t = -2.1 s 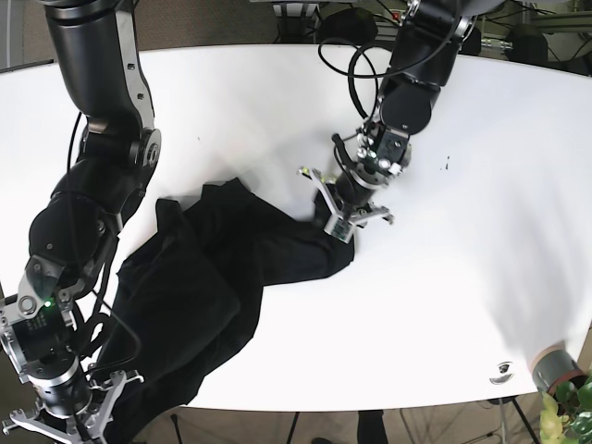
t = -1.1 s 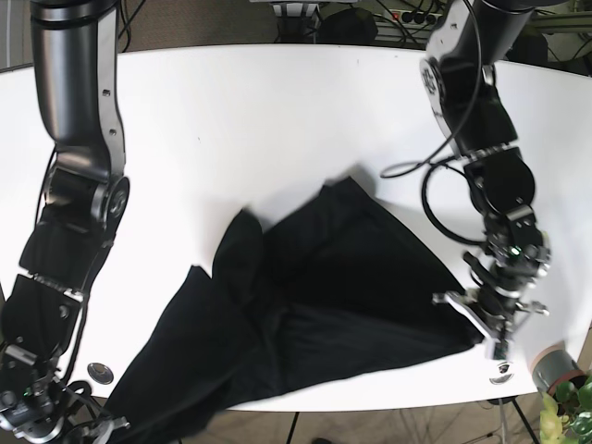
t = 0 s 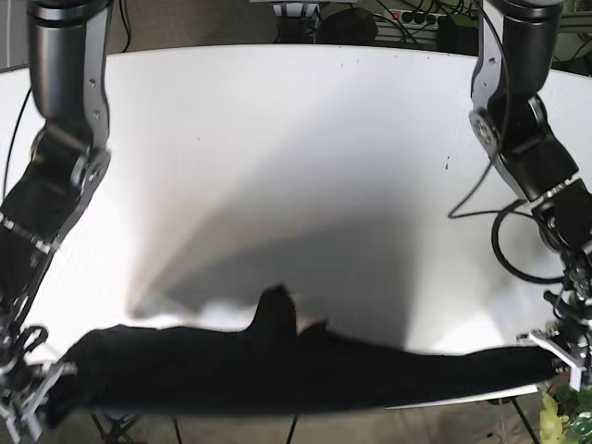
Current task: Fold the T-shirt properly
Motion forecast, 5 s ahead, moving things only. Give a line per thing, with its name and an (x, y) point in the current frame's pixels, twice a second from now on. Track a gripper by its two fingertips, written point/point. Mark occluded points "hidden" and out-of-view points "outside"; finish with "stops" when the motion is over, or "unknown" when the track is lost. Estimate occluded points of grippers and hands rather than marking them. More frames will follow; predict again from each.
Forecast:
black T-shirt: (282, 368) (310, 289) (319, 250) (328, 208) (333, 182) stops
robot's left gripper: (559, 376)/(558, 376) (543, 295)/(542, 295) (554, 215)/(553, 215) (563, 154)/(562, 154) (560, 128)/(559, 127) (561, 150)/(535, 144) (544, 206)/(512, 196) (532, 240)/(499, 231) (519, 264)/(485, 260) (514, 275)/(482, 273) (495, 293)/(454, 298)
robot's right gripper: (39, 424)/(36, 425) (71, 303)/(68, 303) (91, 220)/(88, 221) (107, 159)/(105, 159) (114, 129)/(112, 129) (139, 132)/(102, 130) (142, 151)/(109, 151) (122, 177)/(85, 173) (141, 161)/(107, 155) (141, 165)/(124, 161) (137, 165)/(134, 164)

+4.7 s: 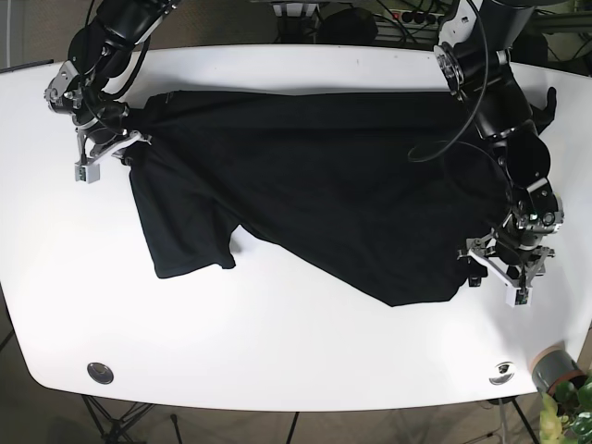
black T-shirt: (333, 178) (333, 178) (333, 178) (333, 178) (335, 177) (335, 199) (330, 244) (323, 300) (316, 355) (331, 354) (362, 315)
robot's left gripper: (507, 286)/(475, 286) (499, 296)/(454, 302) (471, 282)/(428, 282) (450, 280)/(423, 278) (422, 266)/(421, 266) (454, 290)/(453, 290) (494, 352)/(493, 351) outside outside (528, 401)/(526, 400) (509, 288)/(507, 288)
robot's right gripper: (138, 163)/(136, 162) (137, 165)/(134, 164) (136, 170)/(133, 170) (135, 175)/(132, 175) (144, 177)/(142, 177) (124, 212)/(121, 212) (96, 299)/(93, 299) (57, 431)/(55, 431) outside (6, 359)/(4, 359) (77, 264)/(71, 265)

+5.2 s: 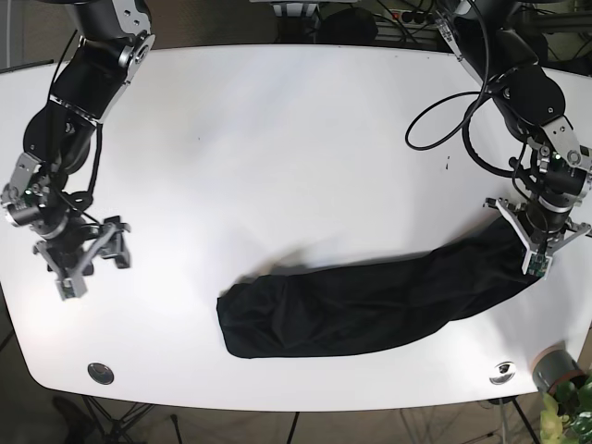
black T-shirt: (375, 300) (393, 282) (393, 280) (393, 279) (393, 279) (392, 278) (347, 277) (296, 256) (289, 225) (305, 205) (313, 187)
robot's left gripper: (526, 259)/(524, 258) (543, 222)/(542, 221) (546, 212)/(544, 211) (545, 207)/(544, 207) (545, 208)/(544, 207) (545, 213)/(544, 213) (528, 269)/(526, 269) (479, 280)/(478, 279) (490, 197)/(488, 196) (497, 154)/(495, 153) (521, 150)/(488, 135)
robot's right gripper: (121, 263)/(92, 267) (250, 270)/(210, 292) (283, 279)/(246, 311) (284, 272)/(250, 305) (275, 283)/(255, 301) (250, 307)/(248, 308) (159, 299)/(157, 300) (91, 221)/(88, 221) (112, 144)/(110, 144) (119, 120)/(116, 121) (138, 95)/(118, 97)

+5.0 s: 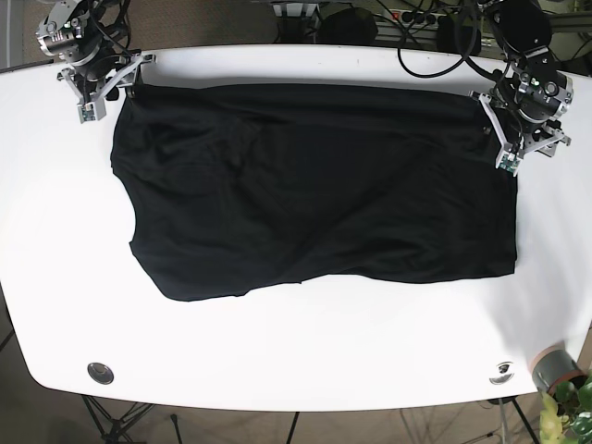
black T-shirt: (313, 187) (313, 187) (313, 187) (315, 185) (320, 183) (327, 181) (330, 180) stops
robot's left gripper: (521, 150)/(488, 135) (548, 140)/(510, 129) (516, 149)/(489, 140) (505, 128)/(489, 122) (523, 125)/(515, 123) (541, 118)/(521, 113) (568, 151)/(535, 141) (528, 158)/(501, 147) (524, 139)/(500, 130) stops
robot's right gripper: (138, 95)/(118, 97) (135, 87)/(95, 85) (153, 105)/(112, 109) (160, 101)/(147, 103) (140, 101)/(135, 101) (136, 97)/(111, 98) (174, 127)/(145, 133) (195, 146)/(170, 148) (207, 143)/(182, 146) (203, 145)/(200, 145) (182, 159)/(179, 160)

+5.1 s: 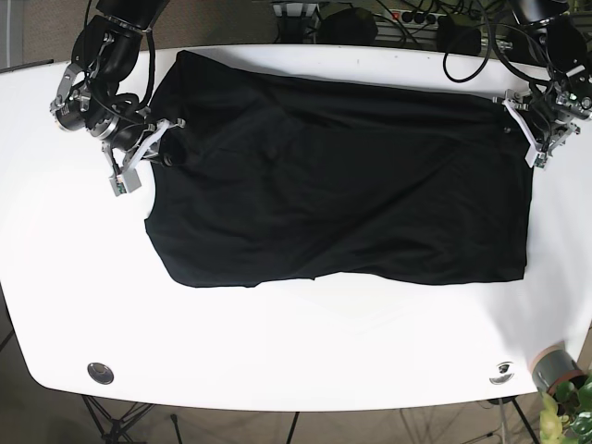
robot's left gripper: (526, 138)/(503, 130) (526, 138)/(503, 130) (526, 138)/(503, 130) (526, 138)/(502, 130) (526, 138)/(502, 130) (526, 138)/(502, 130) (526, 138)/(503, 130) (526, 138)/(503, 130) (526, 137)/(503, 129) (529, 137)/(505, 129) (541, 146)/(516, 136)
robot's right gripper: (181, 160)/(178, 161) (202, 150)/(177, 153) (206, 144)/(181, 146) (197, 141)/(173, 142) (199, 140)/(174, 141) (215, 137)/(191, 139) (203, 140)/(202, 141) (189, 162)/(187, 162) (178, 176)/(166, 178) (194, 130)/(160, 137) (203, 82)/(173, 88)

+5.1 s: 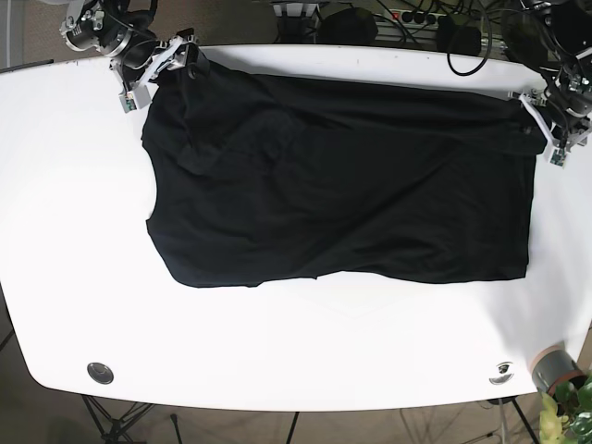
black T-shirt: (335, 179) (335, 179) (335, 179) (337, 176) (340, 166) stops
robot's left gripper: (549, 143)/(524, 134) (564, 125)/(539, 119) (543, 120)/(519, 116) (537, 115)/(526, 113) (563, 114)/(547, 111) (578, 153)/(547, 144) (553, 205)/(522, 193) (571, 223)/(540, 222) (564, 220)/(534, 220) (564, 216)/(530, 218) (560, 224)/(524, 234)
robot's right gripper: (204, 78)/(174, 83) (207, 67)/(177, 72) (215, 65)/(196, 70) (177, 69)/(175, 69) (182, 64)/(152, 72) (162, 118)/(128, 127) (164, 188)/(130, 194) (161, 250)/(128, 251) (169, 250)/(140, 245) (203, 243)/(173, 243) (197, 236)/(193, 236)

